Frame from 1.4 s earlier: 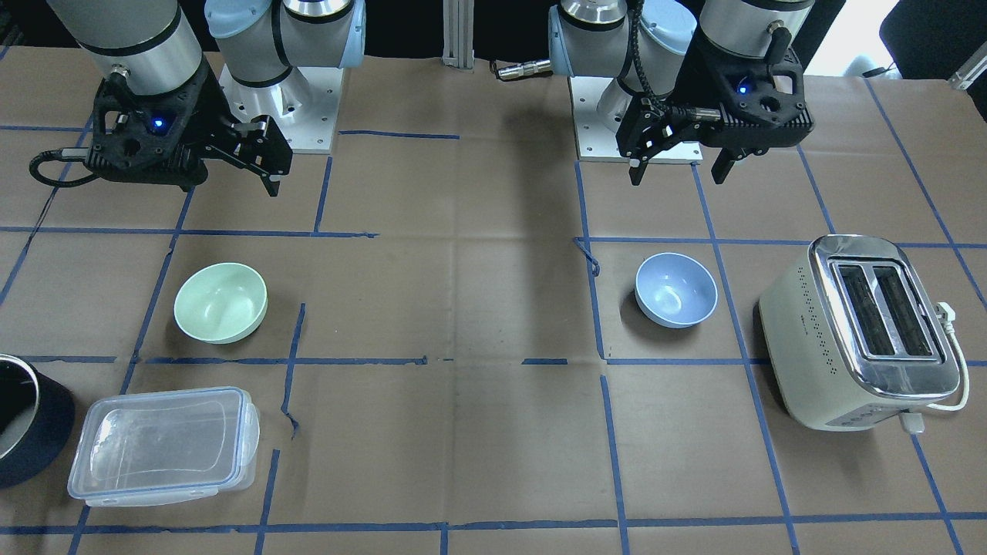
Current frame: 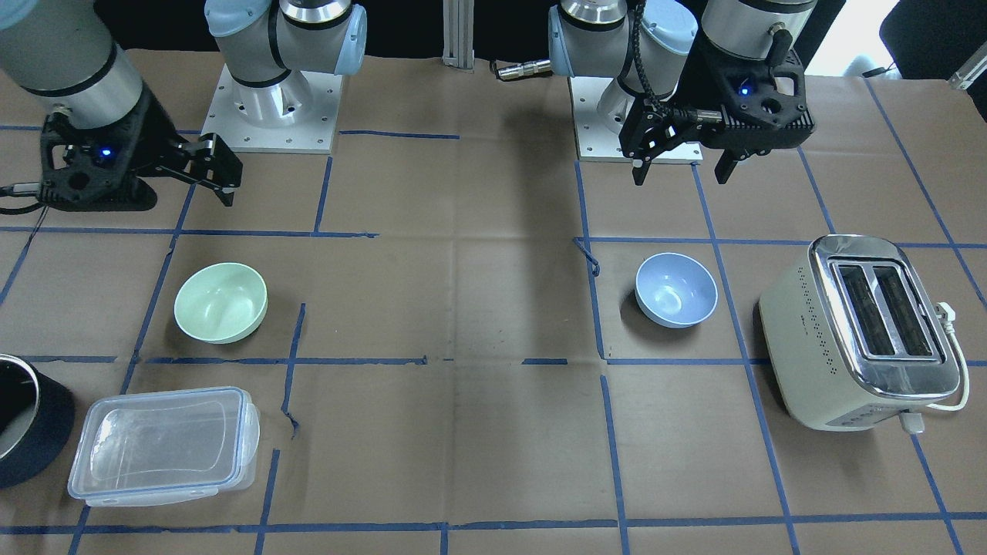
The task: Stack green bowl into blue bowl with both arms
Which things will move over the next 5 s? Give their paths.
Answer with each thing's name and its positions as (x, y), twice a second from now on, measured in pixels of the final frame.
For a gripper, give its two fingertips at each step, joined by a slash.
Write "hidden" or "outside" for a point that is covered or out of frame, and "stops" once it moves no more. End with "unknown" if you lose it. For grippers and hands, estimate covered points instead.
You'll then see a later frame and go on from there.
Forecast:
green bowl: (220, 302) (220, 302) (220, 302) (220, 302) (220, 302) (220, 302) (218, 297) (214, 289) (210, 280) (196, 261) (180, 240)
blue bowl: (676, 290) (676, 290) (676, 290) (676, 290) (676, 290) (676, 290) (628, 301) (557, 317) (486, 333) (469, 338) (462, 340)
robot's left gripper: (715, 180)/(640, 181) (730, 201)/(662, 202) (702, 247)/(646, 247) (675, 277)/(625, 276) (657, 283)/(621, 283) (639, 285)/(634, 285) (623, 298)/(620, 298) (513, 329)/(510, 329) (436, 325)/(432, 325) (426, 325)/(422, 324) (443, 318)/(406, 307)
robot's right gripper: (231, 200)/(154, 201) (138, 211)/(68, 217) (122, 237)/(55, 239) (170, 285)/(107, 284) (208, 290)/(150, 289) (223, 284)/(168, 283) (222, 286)/(174, 286) (207, 288)/(190, 288) (178, 282)/(175, 282) (123, 235)/(120, 235) (106, 212)/(103, 212)

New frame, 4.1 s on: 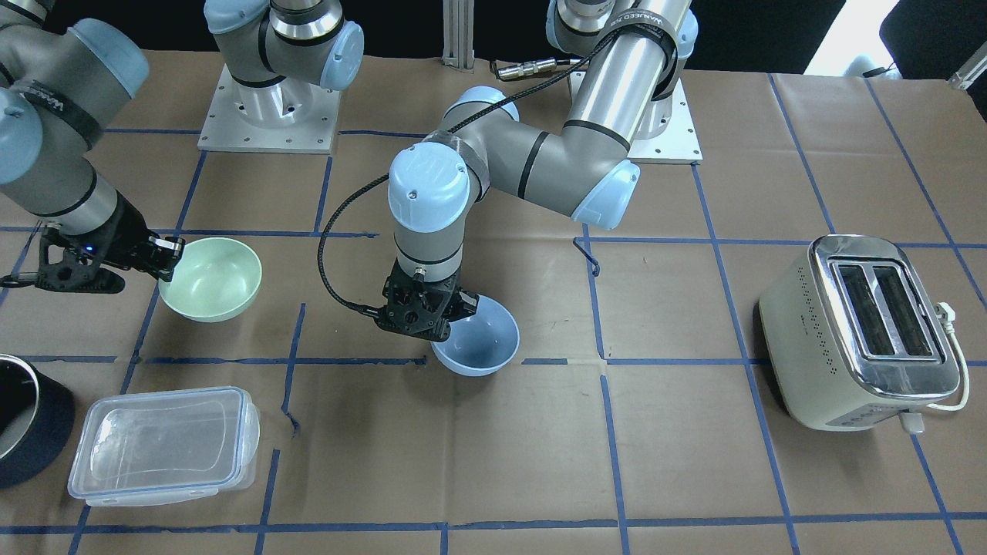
green bowl: (210, 279) (193, 258) (177, 237) (176, 223) (256, 246) (373, 269) (452, 291) (453, 310) (454, 329) (455, 339) (455, 339)
blue bowl: (475, 336) (468, 338) (461, 340) stops
robot's left gripper: (433, 325)/(430, 324) (427, 325)/(421, 323) (449, 313)/(404, 299) (550, 228)/(483, 216) (662, 184)/(591, 180) (695, 188)/(622, 183) (692, 197)/(619, 191) stops
robot's right gripper: (170, 276)/(167, 276) (116, 228)/(113, 228) (106, 211)/(103, 211) (122, 217)/(119, 217) (213, 241)/(210, 240) (365, 270)/(362, 270) (409, 288)/(407, 288) (414, 318)/(412, 318) (414, 324)/(412, 324) (422, 329)/(399, 326) (422, 310)/(361, 302)

